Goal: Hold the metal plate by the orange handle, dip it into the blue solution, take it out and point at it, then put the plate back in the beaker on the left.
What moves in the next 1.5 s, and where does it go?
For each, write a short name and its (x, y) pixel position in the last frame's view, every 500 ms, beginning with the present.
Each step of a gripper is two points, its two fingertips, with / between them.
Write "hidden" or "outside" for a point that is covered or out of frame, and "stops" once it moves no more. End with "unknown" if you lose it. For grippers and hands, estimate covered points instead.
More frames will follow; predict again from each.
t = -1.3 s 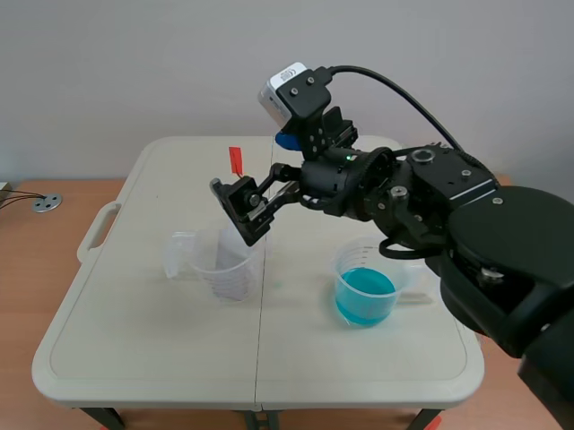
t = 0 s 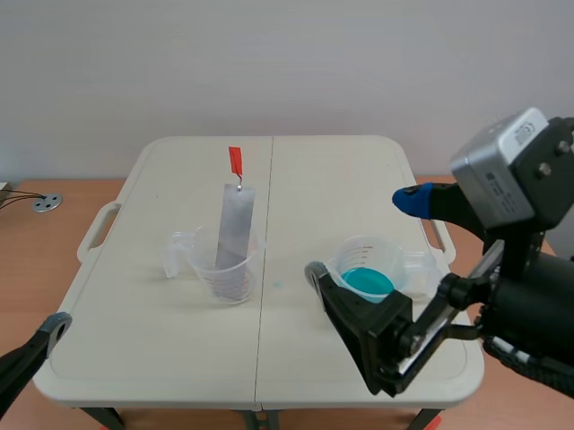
robot's left gripper: outside/(62, 318) (59, 259)/(139, 331) (64, 251)/(145, 324) (64, 251)/(145, 324)
robot's right gripper: (326, 265)/(405, 202) (362, 292)/(444, 230) stops

